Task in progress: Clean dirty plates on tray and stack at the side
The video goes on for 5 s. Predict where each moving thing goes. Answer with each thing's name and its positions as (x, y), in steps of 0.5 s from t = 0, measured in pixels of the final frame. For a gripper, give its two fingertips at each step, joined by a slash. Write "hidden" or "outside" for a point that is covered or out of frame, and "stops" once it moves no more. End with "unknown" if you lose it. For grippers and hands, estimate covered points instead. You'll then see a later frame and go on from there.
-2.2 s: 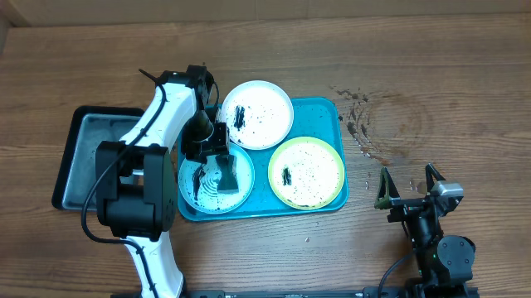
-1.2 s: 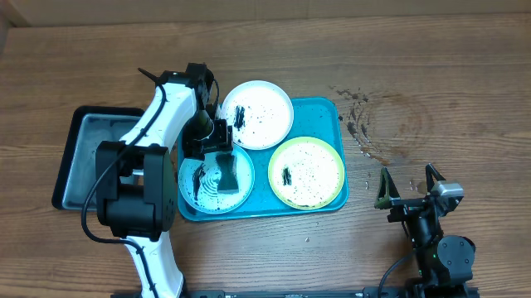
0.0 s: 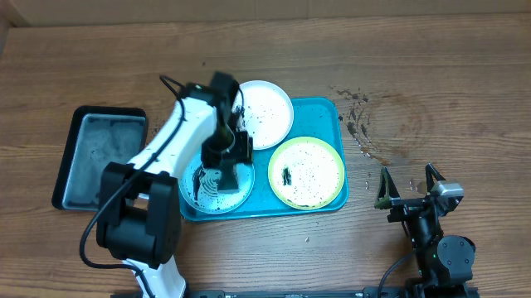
light blue plate: (216, 178) (216, 178) (216, 178) (215, 178) (214, 177) (213, 176) (203, 168) (200, 170) (205, 173) (218, 174) (218, 175)
yellow plate: (306, 173) (306, 173) (306, 173) (306, 173) (305, 173) (304, 174) (300, 175) (297, 177) stops
teal tray: (261, 159) (261, 159) (261, 159) (261, 159) (260, 159) (259, 159) (256, 160) (252, 160) stops
dark green sponge: (227, 174) (227, 174) (215, 175) (198, 175) (200, 179) (202, 182) (187, 163) (197, 169) (208, 174) stops
robot's left gripper: (224, 170)/(249, 166) (219, 175)/(236, 172) (218, 176)/(218, 176) (190, 170)/(190, 170) (209, 179)/(210, 179) (202, 180)/(203, 180) (185, 159)/(185, 159) (212, 170)/(212, 170) (207, 171)/(207, 171) (226, 176)/(226, 176) (211, 168)/(212, 168)

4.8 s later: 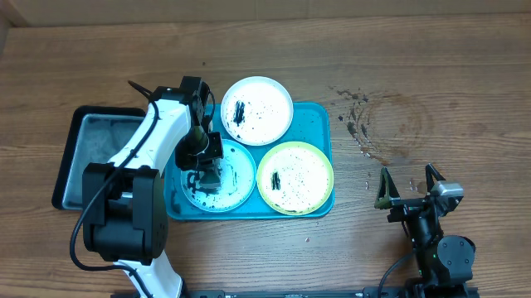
light blue plate: (218, 175) (214, 177) (203, 180) (203, 180) (203, 180) (212, 177) (223, 176) (233, 175) stops
yellow plate: (295, 178) (295, 178) (294, 178) (294, 178) (294, 178) (291, 179) (304, 178) (316, 177) stops
dark green sponge: (209, 172) (206, 174) (189, 182) (184, 168) (182, 185) (195, 183) (190, 168) (186, 152) (177, 142) stops
robot's left gripper: (210, 170)/(211, 170) (211, 173)/(211, 173) (182, 182)/(183, 182) (180, 172)/(181, 172) (172, 188)/(173, 188) (198, 185)/(198, 185) (219, 183)/(219, 183) (188, 152)/(188, 152) (177, 139)/(177, 139) stops
robot's right gripper: (384, 168)/(426, 165) (384, 168)/(426, 165) (384, 168)/(426, 165) (384, 168)/(426, 165) (384, 168)/(426, 165) (384, 168)/(426, 165) (384, 168)/(426, 165) (384, 168)/(426, 165) (374, 179)/(407, 157) (367, 156)/(402, 147) (303, 131)/(328, 135)

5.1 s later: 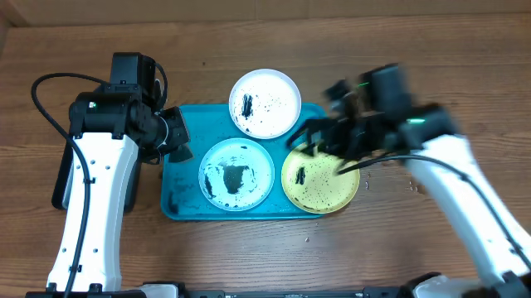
light blue plate: (236, 175) (236, 175) (236, 175) (236, 175) (229, 176) (224, 176) stops
dark green sponge: (177, 144) (177, 144) (177, 144) (177, 144) (181, 145) (193, 152) (209, 163) (226, 173) (212, 183) (210, 172) (207, 170)
robot's left gripper: (177, 142)/(177, 142) (177, 142)/(177, 142) (177, 142)/(177, 142) (177, 142)/(177, 142) (177, 142)/(177, 142) (197, 156)/(197, 156) (218, 164)/(218, 164) (227, 171)/(227, 171) (205, 186)/(205, 186) (202, 160)/(202, 160) (214, 171)/(214, 171)
robot's right gripper: (284, 150)/(317, 151) (262, 142)/(287, 137) (262, 154)/(280, 151) (261, 159)/(275, 157) (264, 164)/(267, 163) (256, 168)/(256, 167) stops

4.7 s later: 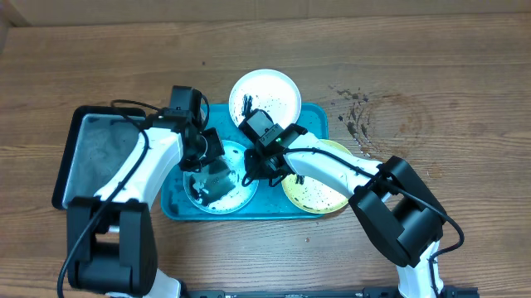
light blue plate: (221, 177) (221, 177) (221, 176) (219, 168) (215, 148) (213, 132) (215, 129) (239, 119) (285, 95) (401, 90) (392, 114)
dark green sponge: (215, 161) (201, 176) (176, 149) (149, 131) (124, 141) (103, 151) (94, 161) (97, 160) stops
robot's left gripper: (215, 158)/(215, 158) (200, 180)/(201, 180) (172, 167)/(172, 167) (110, 127)/(111, 127) (96, 141)/(97, 141) (101, 154)/(101, 154) (96, 162)/(96, 162) (101, 160)/(101, 160) stops
robot's right gripper: (258, 171)/(258, 171) (258, 171)/(258, 171) (257, 173)/(257, 173) (256, 146)/(256, 146) (253, 116)/(253, 116) (236, 117)/(236, 117) (233, 114)/(233, 114) (243, 118)/(243, 118) (332, 92)/(332, 92) (442, 105)/(442, 105) (421, 114)/(432, 122)

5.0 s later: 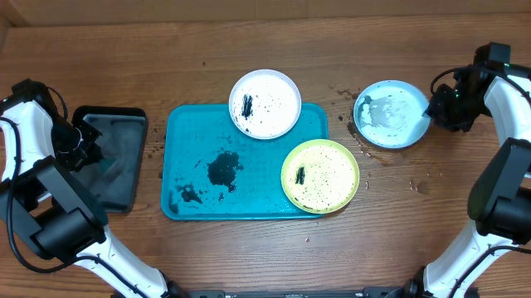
white plate: (265, 103) (265, 103) (257, 112) (250, 121) (243, 130) (236, 136) (231, 142) (231, 143) (230, 147) (230, 155) (231, 157)
dark green sponge: (100, 160) (103, 155) (103, 155) (104, 154) (105, 154) (111, 151) (117, 144) (138, 125) (181, 120) (207, 132) (225, 148)
robot's left gripper: (101, 160)/(101, 159) (105, 155)/(105, 155) (105, 154)/(105, 154) (106, 153)/(106, 153) (106, 154)/(106, 153) (107, 153)/(107, 153) (120, 147)/(120, 147) (137, 122)/(138, 122) (181, 118)/(181, 118) (211, 134)/(212, 134) (224, 146)/(224, 146)
robot's right gripper: (421, 114)/(432, 122) (363, 80)/(382, 86) (297, 91)/(319, 91) (290, 109)/(294, 109) (272, 137)/(279, 137) (259, 125)/(273, 122) (265, 129)/(266, 129) (264, 141)/(270, 140) (265, 146)/(268, 146) (267, 152)/(267, 152) (266, 152)/(266, 152)

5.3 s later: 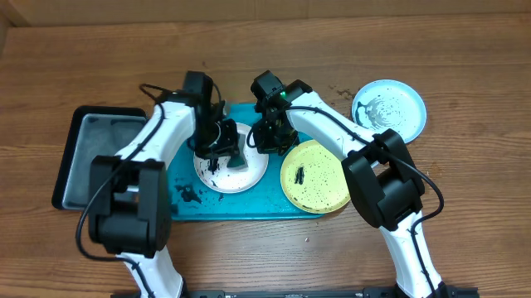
white plate: (231, 157) (230, 159) (229, 161) (229, 163) (228, 163) (234, 152) (238, 137) (219, 136) (246, 132) (328, 109) (416, 95)
dark green sponge: (237, 151) (228, 148) (218, 144) (223, 154) (191, 145) (157, 126) (104, 140) stops
robot's left gripper: (235, 153)/(235, 153) (199, 168)/(199, 168) (217, 139)/(217, 139) (226, 153)/(226, 153) (180, 159)/(181, 159) (156, 125)/(156, 125) (99, 143)/(99, 143) stops
robot's right gripper: (266, 152)/(266, 152) (265, 154)/(265, 154) (265, 155)/(265, 155) (265, 155)/(265, 155) (263, 157)/(263, 157) (270, 139)/(270, 139) (262, 114)/(262, 114) (233, 122)/(233, 122) (254, 114)/(254, 114) (365, 85)/(365, 85) (449, 118)/(449, 119)

